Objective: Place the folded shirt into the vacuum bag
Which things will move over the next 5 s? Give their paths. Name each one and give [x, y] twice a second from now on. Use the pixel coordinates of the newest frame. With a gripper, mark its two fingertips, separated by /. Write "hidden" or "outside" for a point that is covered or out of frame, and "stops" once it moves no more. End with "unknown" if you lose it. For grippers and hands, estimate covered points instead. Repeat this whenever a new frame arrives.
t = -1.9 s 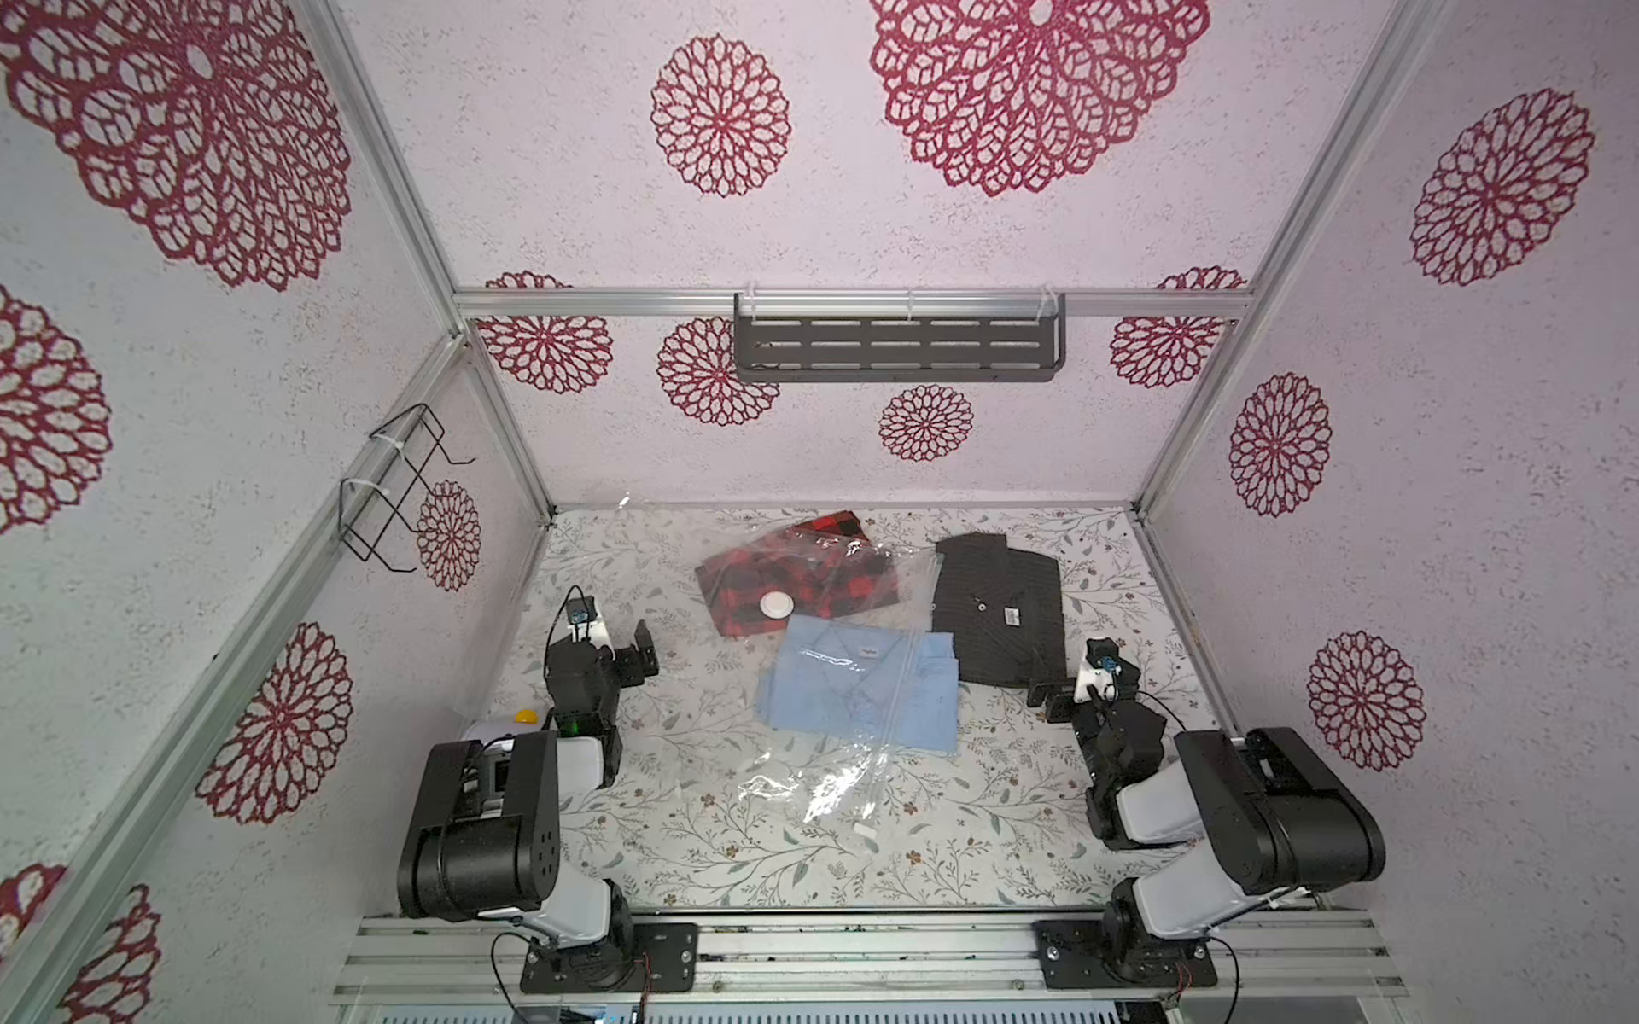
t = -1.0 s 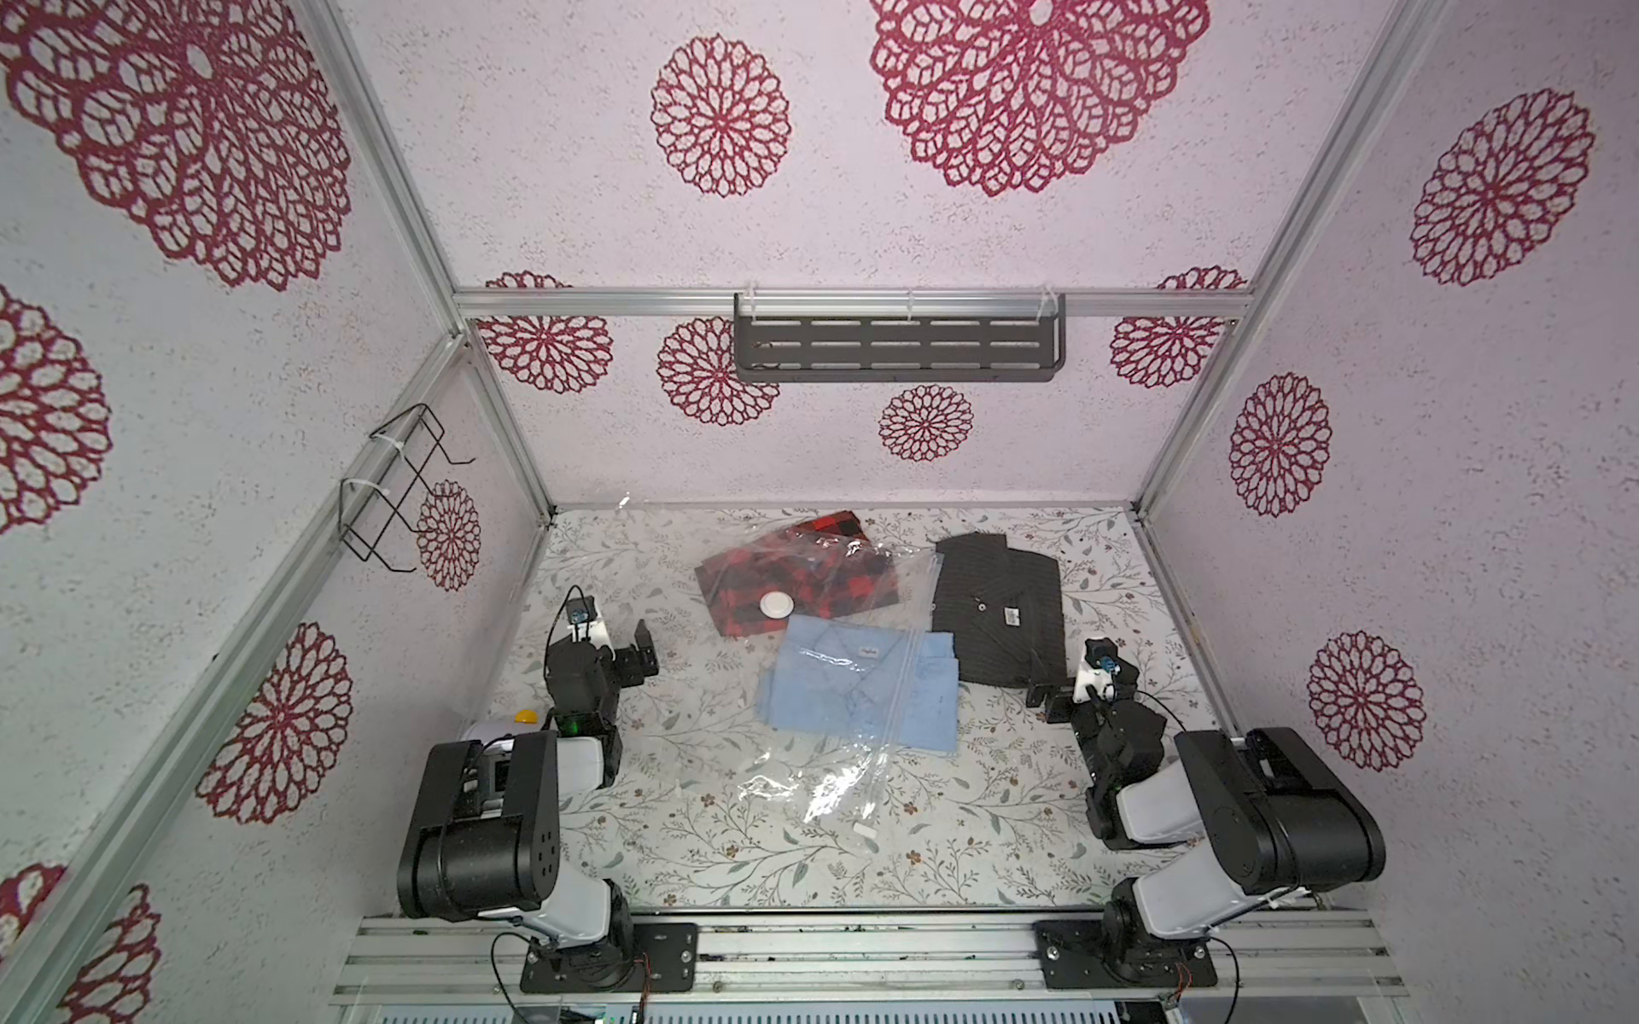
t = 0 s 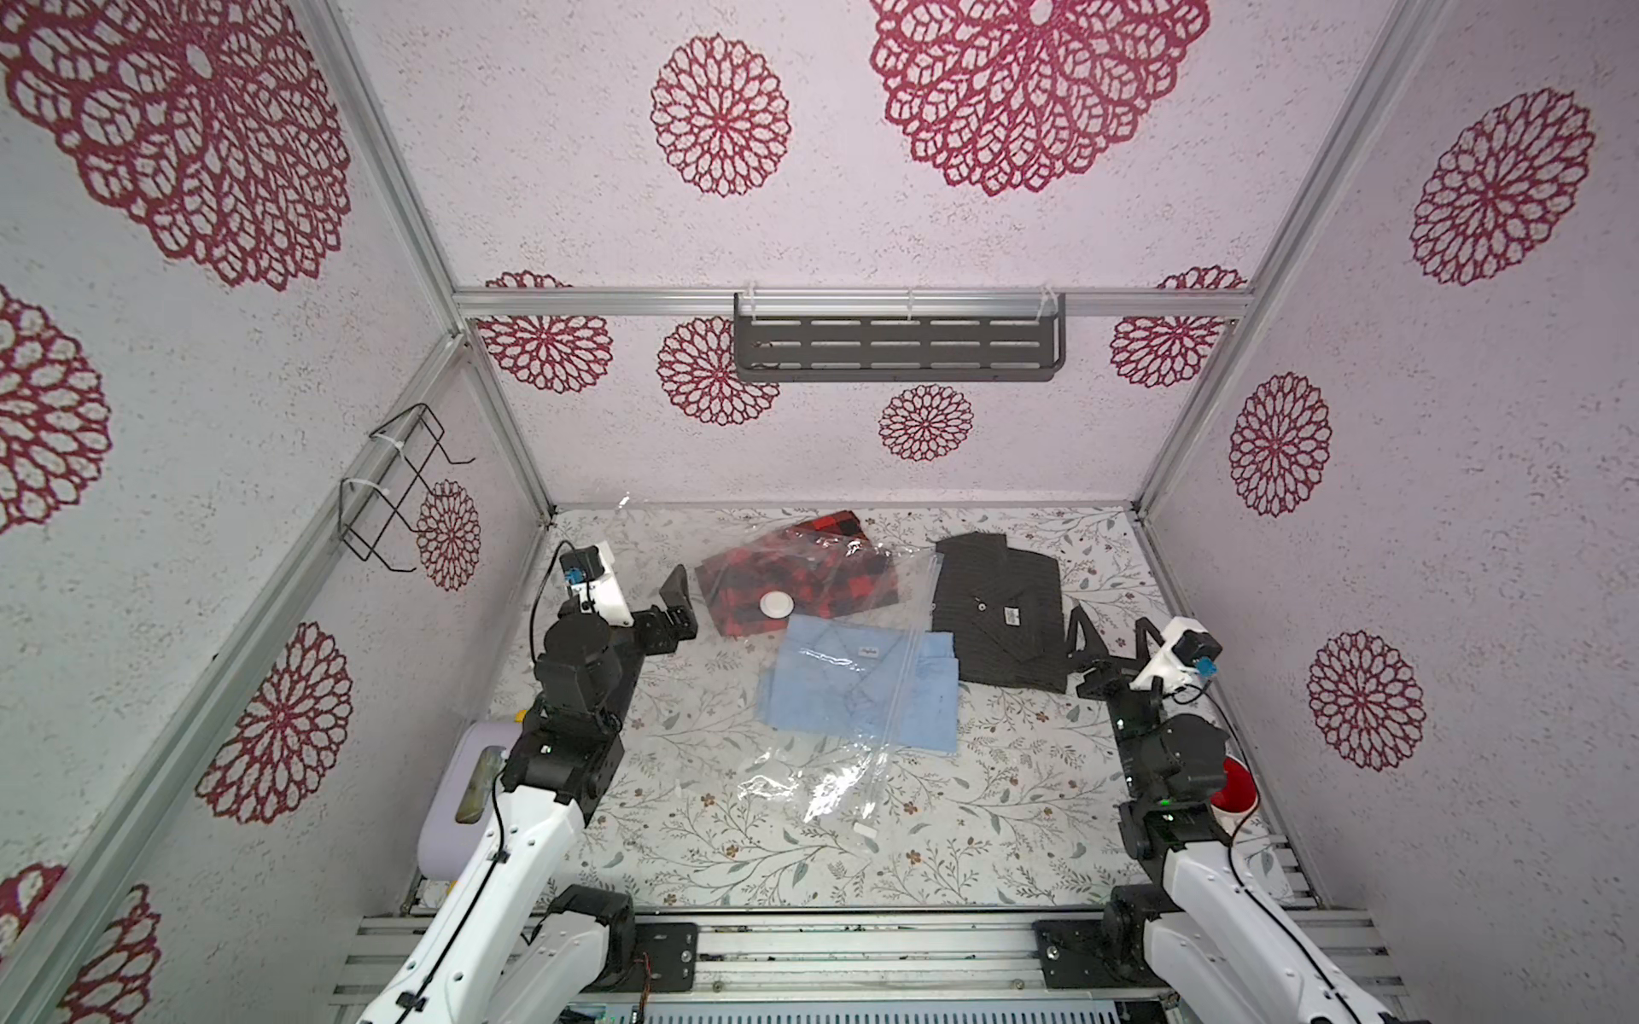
light blue folded shirt: [860, 684] [860, 684] [860, 684] [860, 684] [860, 684] [860, 684] [885, 688] [910, 693] [952, 712] [992, 731] [999, 735]
dark grey folded shirt: [999, 612] [999, 612] [999, 612] [999, 612] [1029, 604] [1038, 602] stops
robot's left gripper: [614, 585]/[683, 573] [682, 648]/[738, 629] [702, 674]/[756, 653] [696, 689]/[747, 664] [691, 686]/[742, 660] [681, 693]/[729, 661] [671, 692]/[714, 655] [669, 693]/[711, 655] [706, 692]/[750, 661] [698, 688]/[740, 654] [678, 687]/[718, 649]
robot's right gripper: [1075, 612]/[1136, 623] [1005, 600]/[1050, 612] [947, 621]/[997, 639] [945, 629]/[972, 640] [1015, 621]/[1043, 640] [936, 657]/[963, 664] [928, 701]/[950, 707] [964, 693]/[989, 701] [930, 694]/[952, 706] [1043, 711]/[1068, 739] [970, 648]/[991, 664]

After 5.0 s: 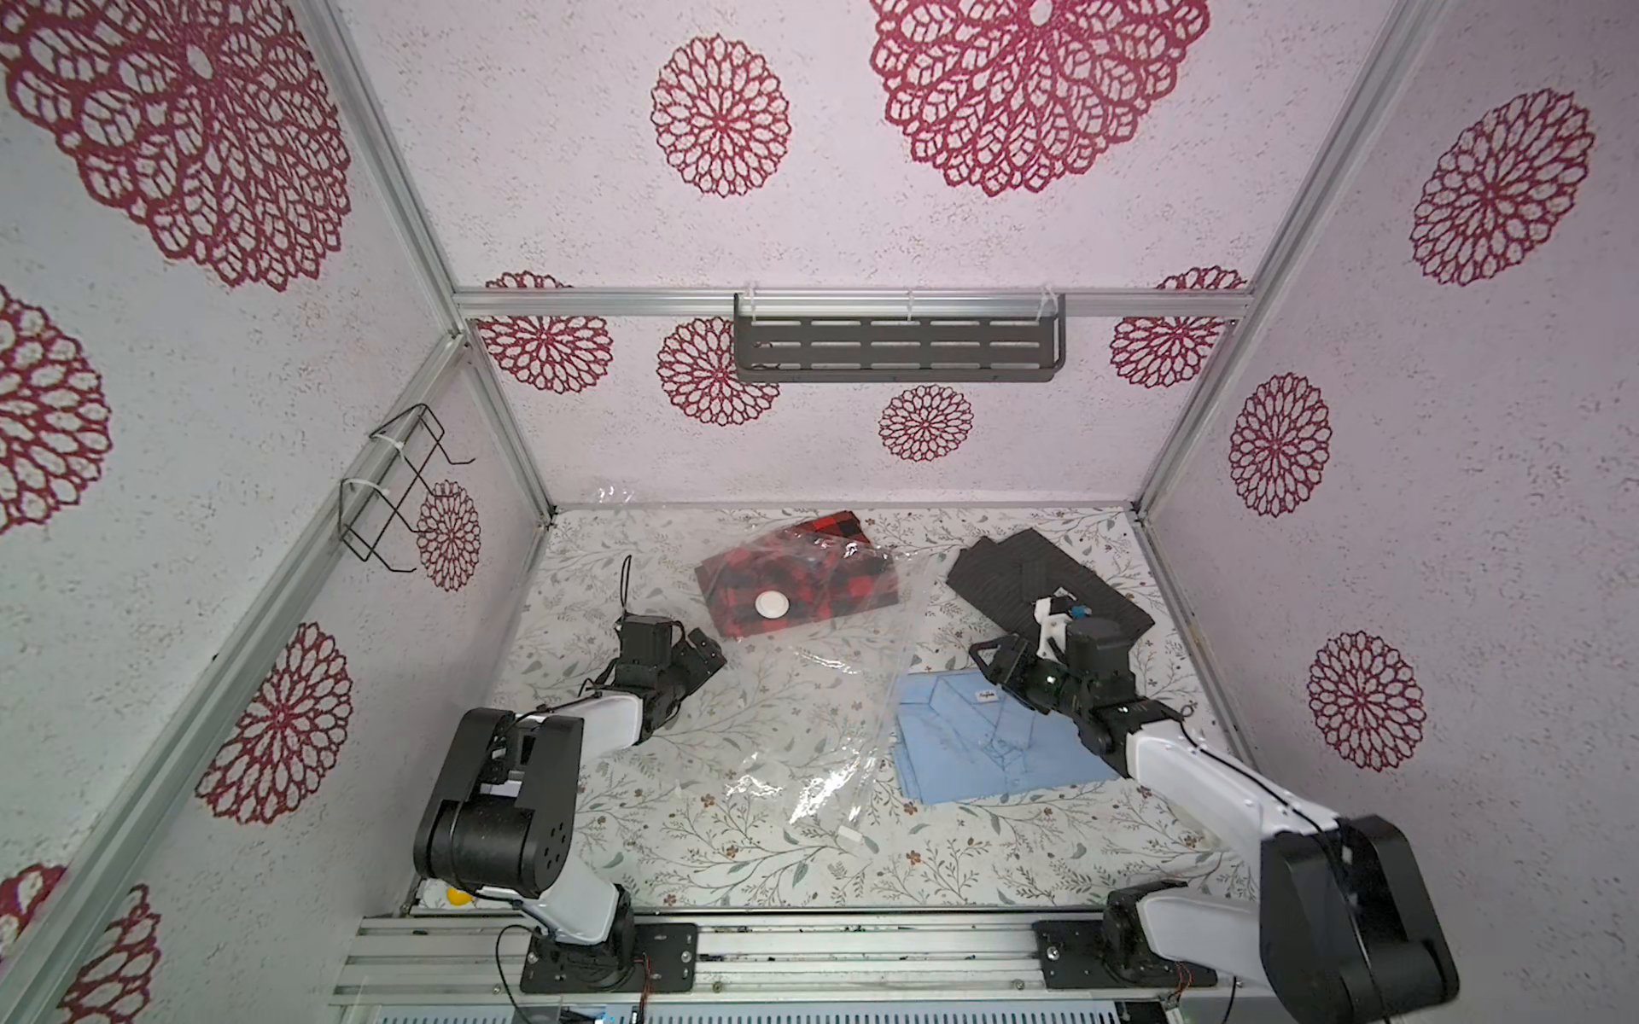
red plaid folded shirt: [796, 576] [796, 576] [796, 576] [796, 576] [796, 576] [796, 576] [796, 576] [796, 576] [796, 576] [821, 586] [884, 616]
clear vacuum bag: [753, 660] [753, 660] [727, 648] [724, 647] [723, 646] [721, 645] [710, 642] [698, 640] [684, 640] [673, 640] [671, 640]
robot's left gripper: [678, 687]/[718, 649] [713, 665]/[769, 646] [753, 661]/[813, 658] [803, 670]/[863, 687] [811, 679]/[855, 698] [807, 676]/[842, 689] [790, 674]/[820, 682] [781, 669]/[791, 670] [753, 660]/[756, 660] [736, 654]/[738, 654] [736, 654]/[738, 653]
robot's right gripper: [970, 648]/[991, 664] [903, 634]/[920, 647] [848, 594]/[860, 605] [846, 594]/[858, 606] [846, 594]/[858, 606] [848, 596]/[860, 609] [862, 603]/[874, 616] [884, 584]/[896, 597] [849, 561]/[856, 570] [860, 591]/[870, 600] [980, 637]/[989, 649]

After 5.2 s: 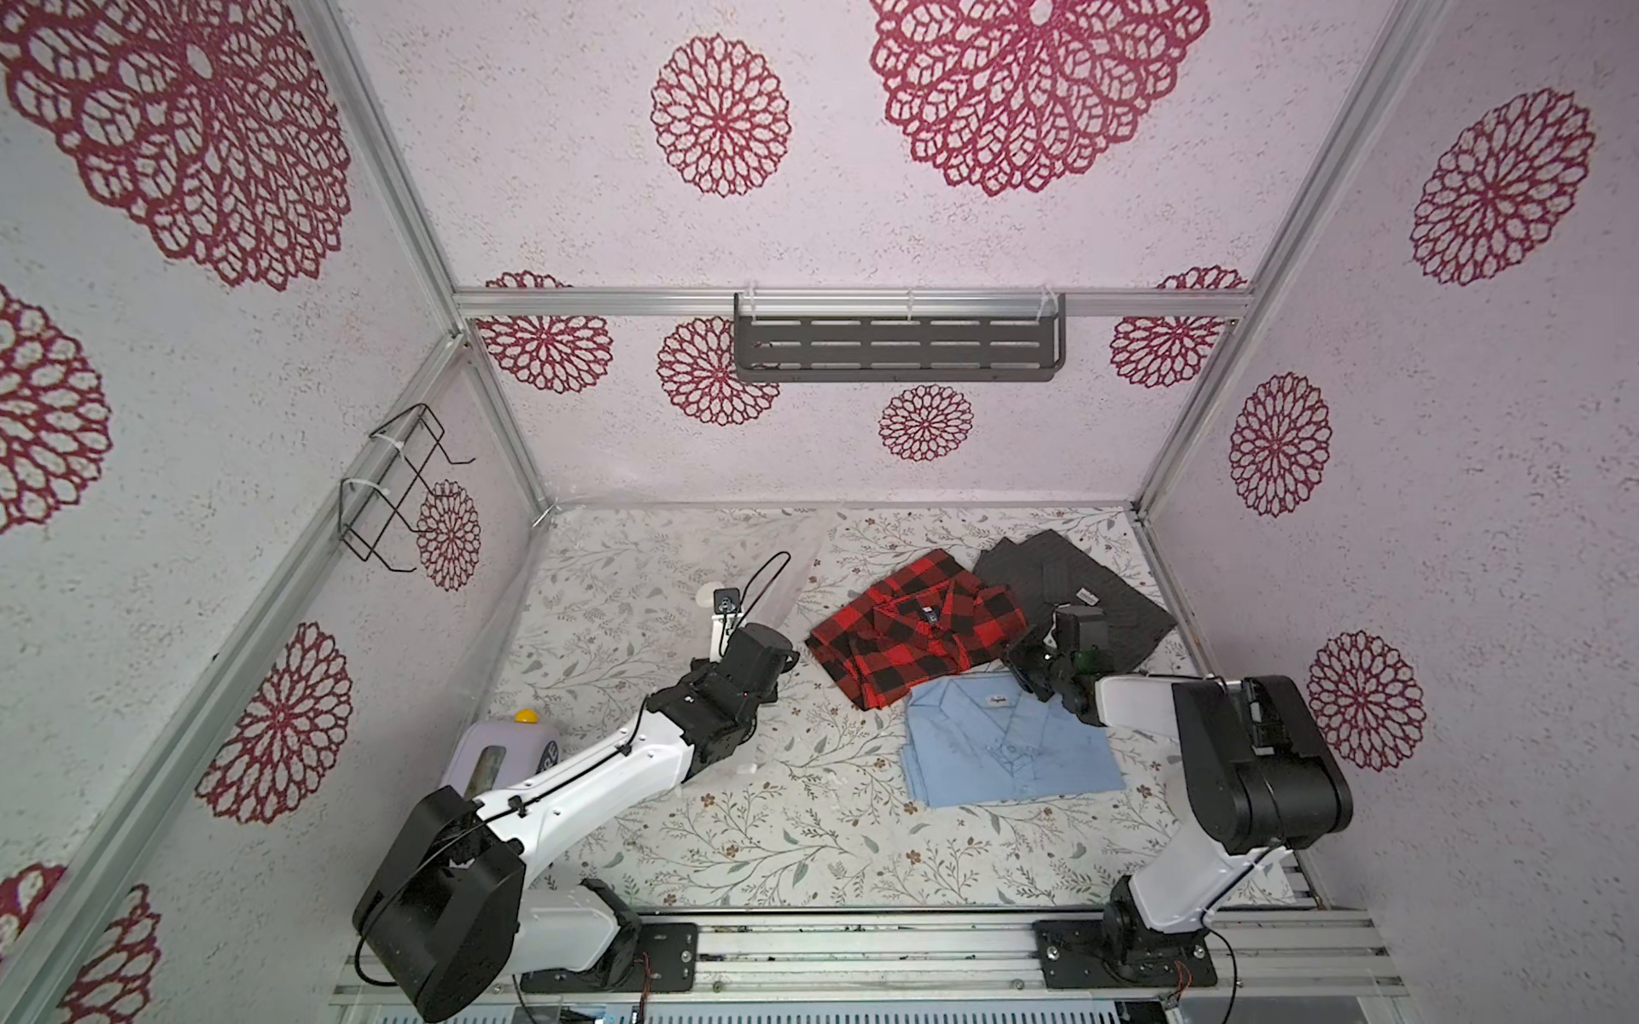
red plaid folded shirt: [912, 630] [912, 630] [949, 648] [976, 662] [978, 663] [978, 663] [978, 663] [978, 663] [974, 665] [960, 673] [948, 681]
light blue folded shirt: [1009, 740] [1009, 740] [1057, 760] [1095, 773] stops
white mug with red interior: hidden [1214, 794] hidden hidden [1255, 809] [1255, 809] [1255, 809] [1255, 809] [1255, 809] [1255, 809] hidden
robot's left gripper: [736, 653]/[738, 653] [736, 654]/[739, 653] [737, 654]/[739, 654] [738, 656]/[740, 656] [739, 656]/[742, 656] [739, 656]/[742, 656] [739, 655]/[741, 655] [739, 655]/[742, 655] [747, 662]/[749, 662] [757, 666]/[759, 666] [774, 668]/[776, 668]
robot's right gripper: [994, 641]/[1005, 654] [877, 607]/[891, 614] [909, 683]/[931, 688] [958, 671]/[980, 679] [950, 646]/[975, 653] [937, 658]/[953, 659] [941, 651]/[943, 651] [935, 667]/[948, 667] [943, 662]/[945, 662] [922, 684]/[924, 684] [906, 686]/[923, 684]

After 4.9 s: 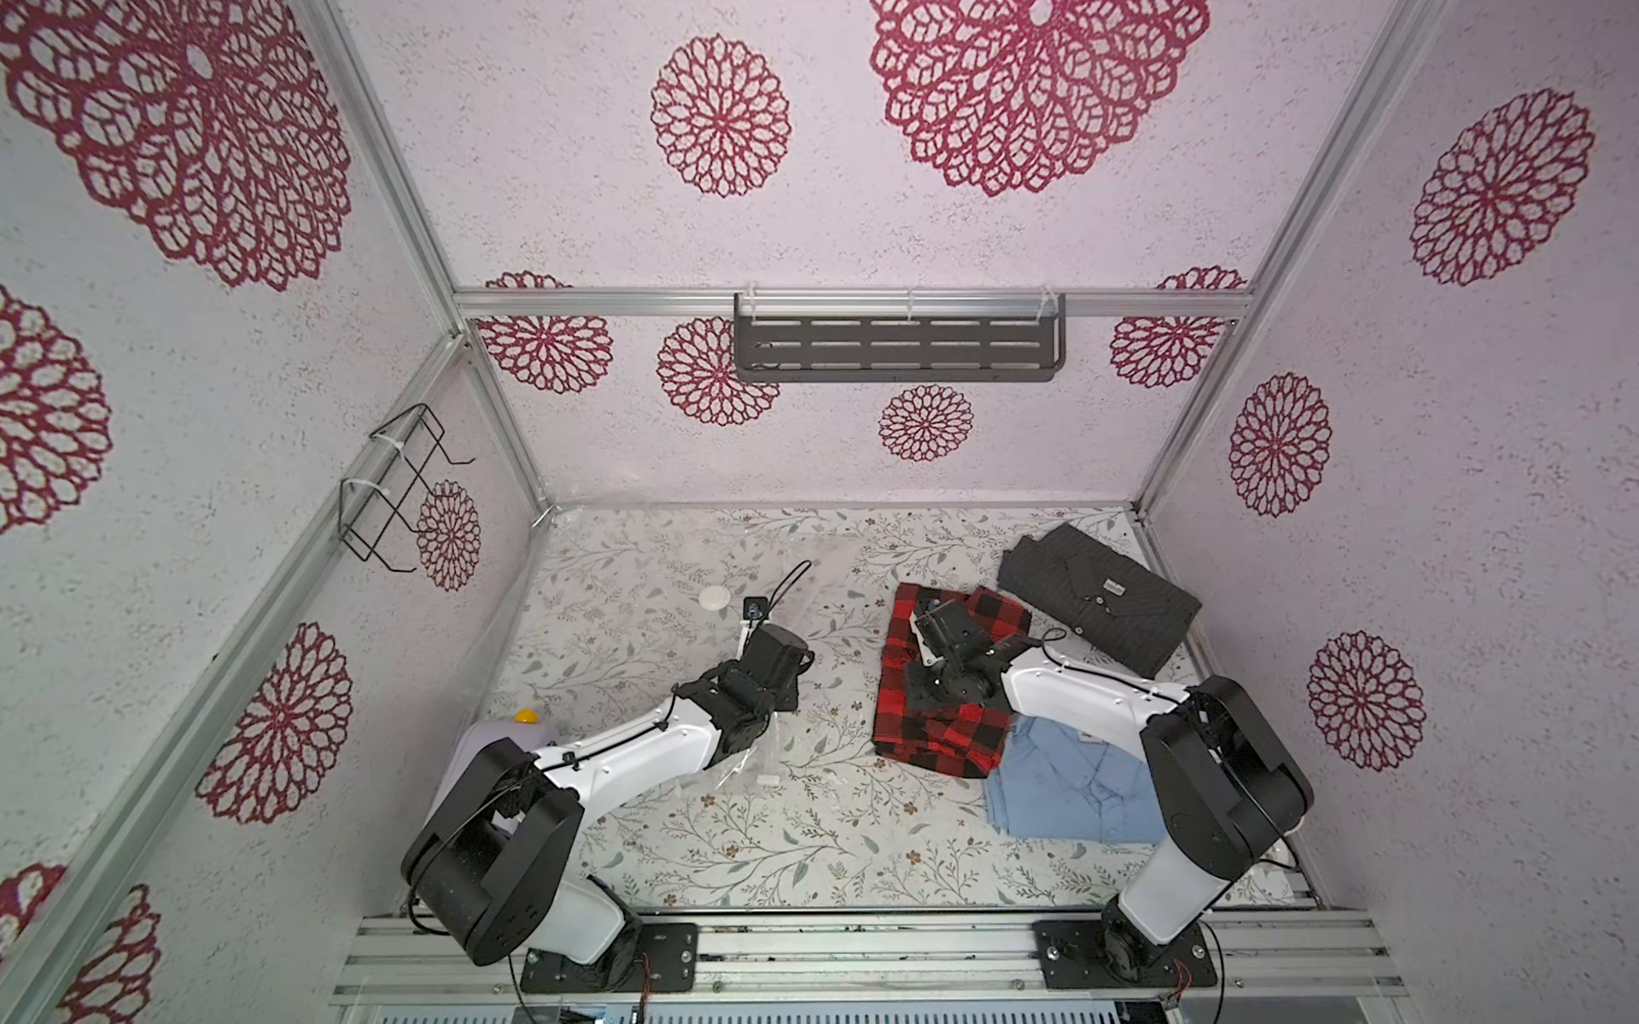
robot's left gripper: [765, 667]/[768, 667] [788, 664]/[790, 664] [788, 662]/[790, 662] [788, 661]/[790, 660] [771, 663]/[778, 662] [747, 668]/[785, 664] [759, 657]/[761, 657] [723, 549]/[725, 549] [725, 605]/[727, 604] [753, 619]/[755, 619] [766, 628]/[768, 628]
robot's right gripper: [914, 688]/[918, 688] [859, 640]/[883, 642] [827, 639]/[851, 647] [822, 626]/[844, 635] [839, 642]/[840, 642] [831, 649]/[832, 649] [834, 658]/[836, 658] [882, 638]/[883, 638] [890, 620]/[920, 623] [879, 624]/[936, 623] [875, 645]/[926, 641]

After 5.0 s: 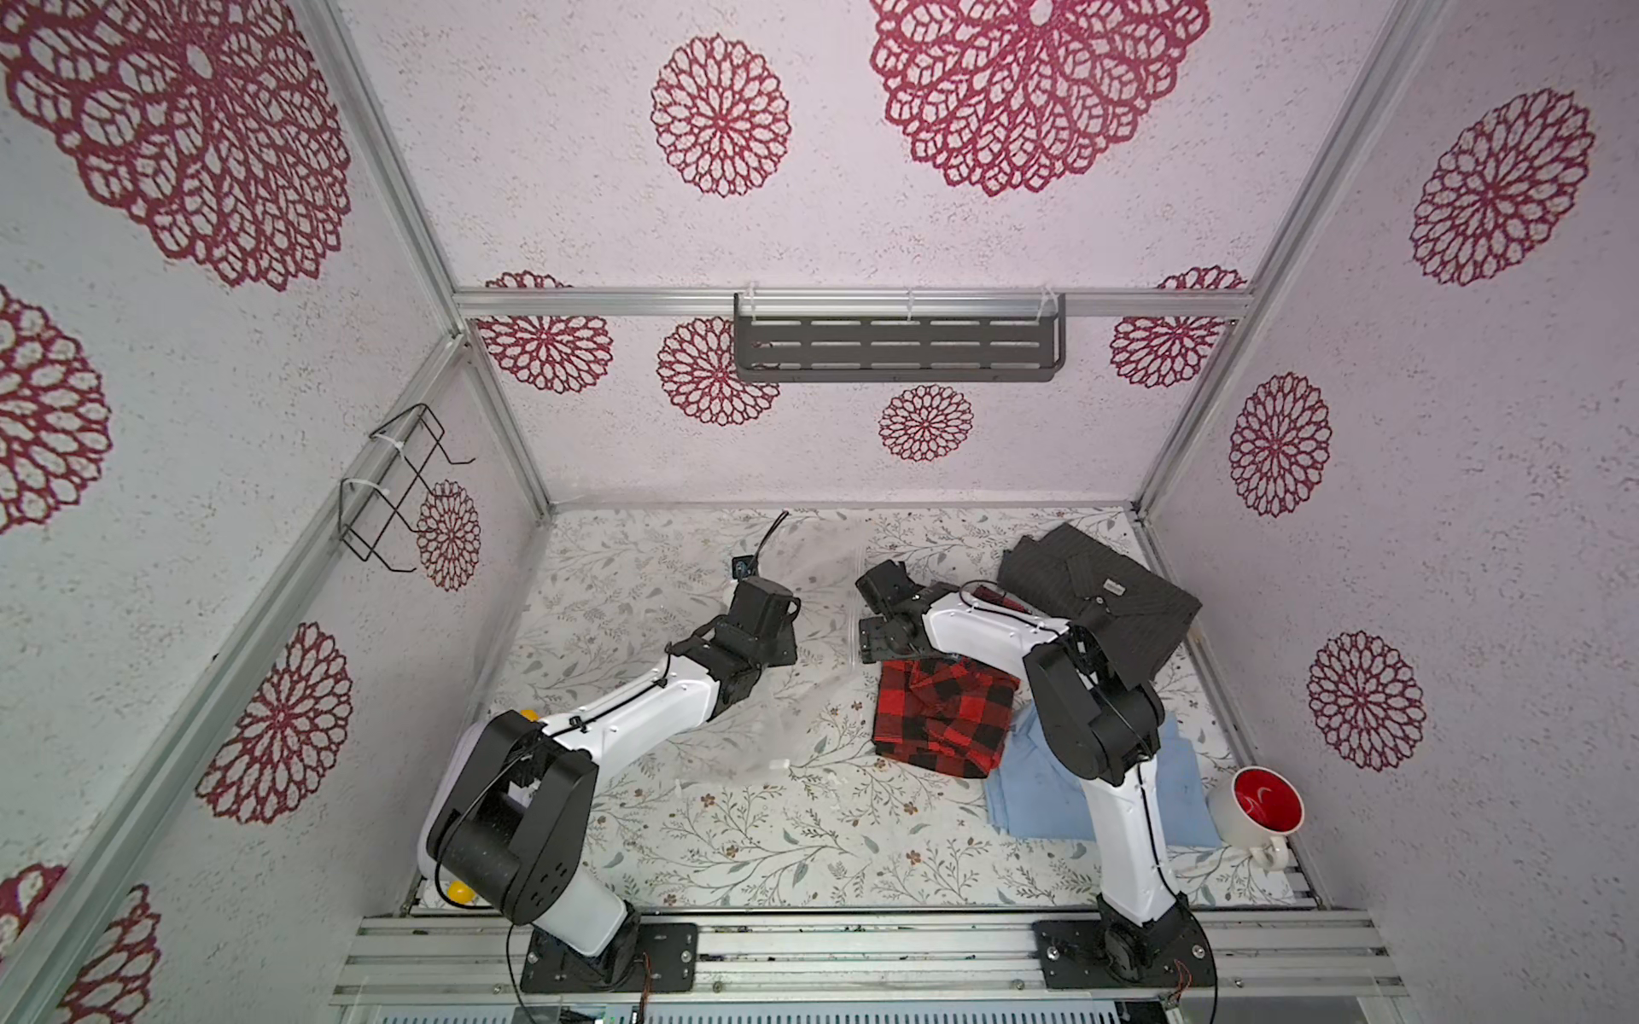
red plaid folded shirt: [948, 681] [948, 681] [956, 689] [940, 691] [916, 697] [911, 698] [916, 694] [914, 689] stops
clear vacuum bag: [707, 645] [709, 648] [712, 650] [716, 650] [720, 650] [724, 651] [729, 653] [733, 654] stops
robot's left gripper: [767, 629]/[769, 629] [782, 639]/[783, 638] [799, 650]/[800, 650] [812, 655]/[814, 654] [823, 659]/[825, 659] [836, 657]/[838, 657] [839, 652]/[840, 652] [845, 654]/[846, 654] [845, 653]/[847, 653] [838, 649]/[840, 649] [853, 656]/[855, 657]
robot's right gripper: [876, 645]/[925, 641] [904, 645]/[907, 645] [924, 643]/[927, 644] [909, 639]/[911, 639] [876, 648]/[879, 648] [854, 666]/[857, 666] [872, 655]/[874, 656] [879, 626]/[881, 627] [863, 641]/[871, 646] [914, 630]/[946, 644] [964, 664]/[997, 686]

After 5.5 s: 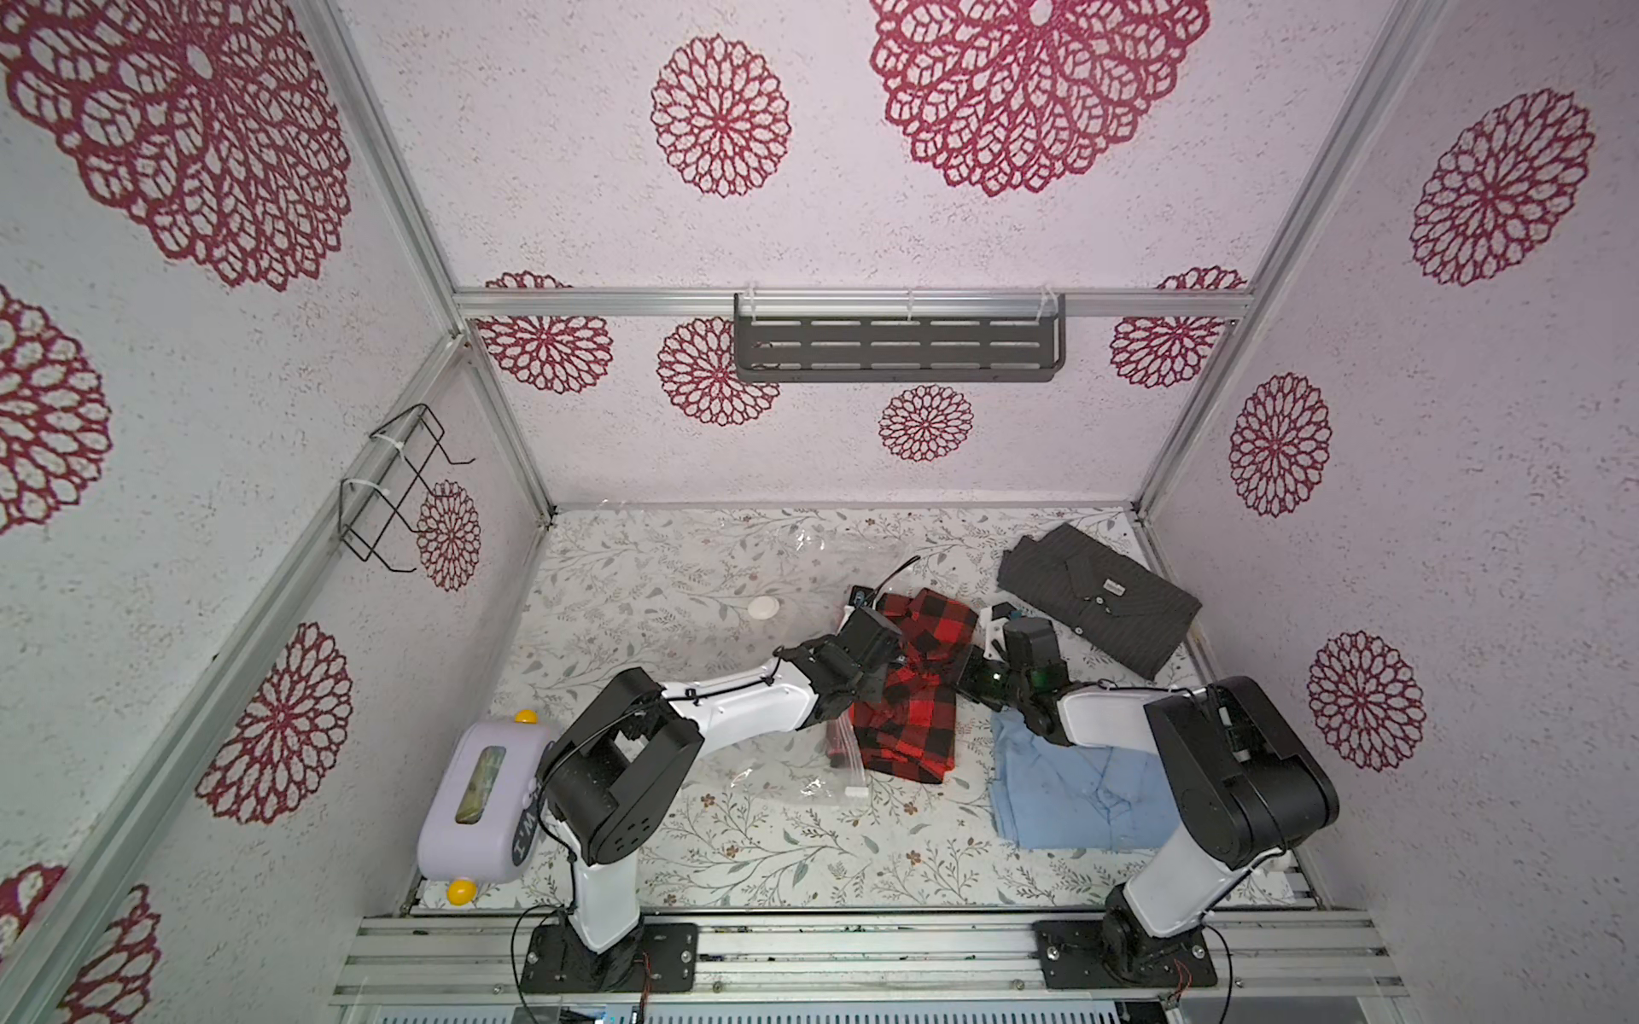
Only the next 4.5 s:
red plaid folded shirt: [901, 684] [876, 677] [853, 668] [852, 668] [853, 666] [840, 661] [837, 660] [821, 658] [804, 666] [804, 668]
robot's right gripper: [935, 665]/[937, 666] [892, 649]/[895, 650] [886, 644]/[889, 645] [892, 667]/[916, 681] [886, 704]/[890, 707] [851, 691]/[858, 696] [904, 652]/[925, 669] [869, 639]/[872, 641] [857, 643]/[876, 654] [935, 689]/[962, 707]

